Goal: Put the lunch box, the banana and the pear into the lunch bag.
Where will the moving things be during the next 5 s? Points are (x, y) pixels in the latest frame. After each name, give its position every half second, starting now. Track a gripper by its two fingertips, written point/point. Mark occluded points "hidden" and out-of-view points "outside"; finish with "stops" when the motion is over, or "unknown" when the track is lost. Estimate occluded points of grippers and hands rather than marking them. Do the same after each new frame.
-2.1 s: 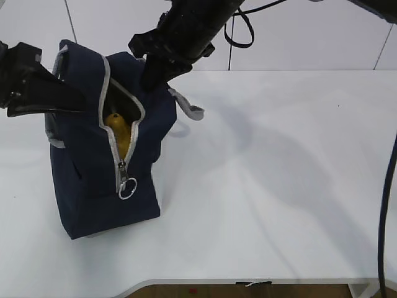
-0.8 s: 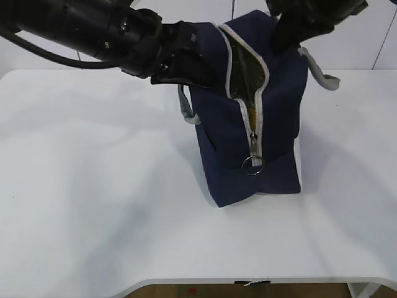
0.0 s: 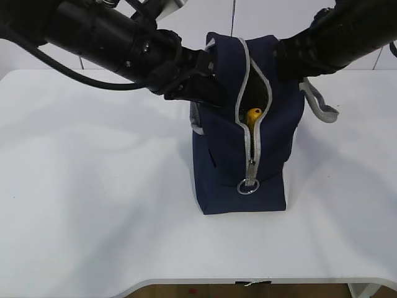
robot's left gripper: (233, 99)/(234, 99) (234, 96)/(236, 96) (235, 97)/(236, 97) (231, 97)/(242, 95) (228, 103)/(249, 97) (203, 88)/(226, 90) (142, 79)/(165, 89) (174, 124)/(202, 134) (199, 125)/(228, 124) (213, 103)/(243, 99) (218, 113)/(243, 113)
robot's right gripper: (283, 73)/(283, 73) (275, 61)/(290, 59) outside (289, 59)/(312, 52) (282, 136)/(300, 123) (282, 141)/(298, 126) (283, 144)/(298, 128) (282, 145)/(298, 129) (278, 183)/(292, 165) (270, 195)/(284, 175) (268, 187)/(283, 168)

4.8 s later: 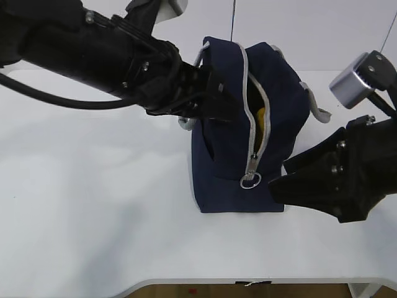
robot's left gripper: (217, 112)/(246, 111) (211, 107)/(236, 103) (207, 105)/(236, 95) (218, 118)/(243, 109) (231, 115)/(231, 115) stops
robot's right gripper: (270, 190)/(285, 171) (267, 185)/(282, 167) (267, 185)/(282, 166) (268, 186)/(282, 165) (268, 181)/(282, 160) (263, 185)/(276, 165) (259, 187)/(271, 165) (240, 187)/(252, 167) (233, 201)/(242, 179) (235, 201)/(242, 185) (226, 213)/(234, 200)

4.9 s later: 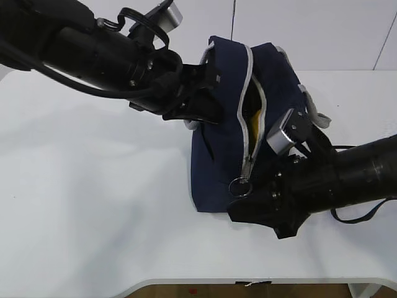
robot's right gripper: (229, 211)/(237, 197) (220, 206)/(228, 194) (219, 202)/(228, 190) (221, 194)/(226, 188) (225, 199)/(225, 199) (231, 206)/(231, 205) (240, 194)/(240, 194) (250, 189)/(250, 189) (270, 169)/(270, 169) (280, 142)/(281, 142) (279, 129)/(279, 129)

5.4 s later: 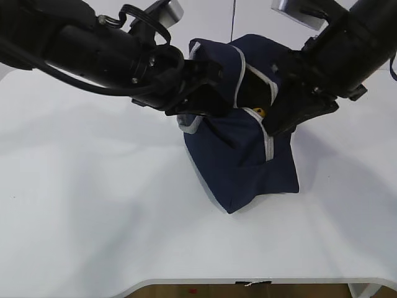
navy lunch bag: (242, 120) (239, 122) (239, 123) (237, 123) (236, 123) (234, 123) (233, 123) (233, 124) (233, 125) (233, 133) (233, 133)
robot's left gripper: (231, 111)/(231, 111) (229, 111)/(229, 111) (228, 110)/(229, 110) (204, 66)/(233, 69) (181, 102)/(207, 114) (191, 116)/(214, 134) (200, 131)/(221, 149) (206, 138)/(206, 139) (206, 139)/(206, 139) (201, 158)/(202, 158) (202, 158)/(202, 158)
robot's right gripper: (269, 125)/(269, 125) (240, 107)/(241, 107) (242, 107)/(242, 108) (238, 105)/(238, 105) (227, 97)/(227, 97) (224, 93)/(224, 93) (221, 90)/(222, 90) (220, 88)/(220, 89) (236, 49)/(237, 50) (233, 49)/(233, 49) (230, 23)/(231, 24)

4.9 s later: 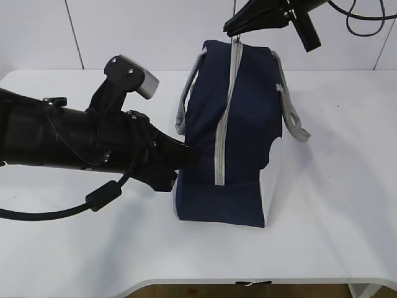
navy lunch bag: (233, 133) (234, 133) (234, 133) (233, 133) (226, 133) (204, 131) (188, 119) (190, 109) (189, 123) (187, 124) (185, 118)
robot's left gripper: (201, 158)/(202, 158) (203, 160)/(203, 160) (204, 160)/(204, 160) (203, 157)/(203, 157) (195, 156)/(195, 156) (146, 142)/(147, 142) (115, 100)/(116, 101) (120, 95)/(120, 95) (120, 93)/(121, 93) (116, 90)/(121, 94) (91, 76)/(119, 98)
robot's right gripper: (231, 27)/(231, 27) (228, 34)/(229, 35) (244, 29)/(244, 29) (237, 37)/(237, 37) (233, 38)/(233, 39) (240, 61)/(240, 61) (264, 52)/(264, 53) (268, 62)/(268, 62) (264, 102)/(265, 102) (241, 102)/(241, 102) (235, 46)/(235, 46)

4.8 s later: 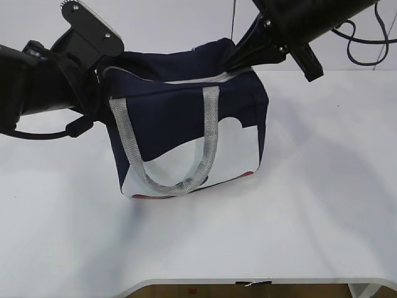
navy lunch bag: (185, 119) (185, 117) (184, 115) (180, 114) (177, 114) (175, 114) (175, 114) (174, 114) (175, 117) (174, 120) (173, 122)
robot's left gripper: (97, 79)/(121, 98) (88, 69)/(118, 92) (83, 53)/(114, 78) (75, 30)/(109, 56) (138, 11)/(169, 40) (186, 26)/(213, 52) (196, 60)/(217, 88) (205, 77)/(206, 77) (198, 96)/(198, 96) (186, 83)/(186, 83) (185, 83)/(185, 83)
robot's right gripper: (225, 65)/(226, 65) (232, 54)/(232, 55) (226, 45)/(227, 45) (226, 37)/(226, 38) (227, 34)/(227, 34) (226, 32)/(226, 32) (225, 28)/(225, 29) (222, 22)/(222, 22) (226, 30)/(226, 30) (243, 42)/(243, 42) (245, 80)/(245, 81)

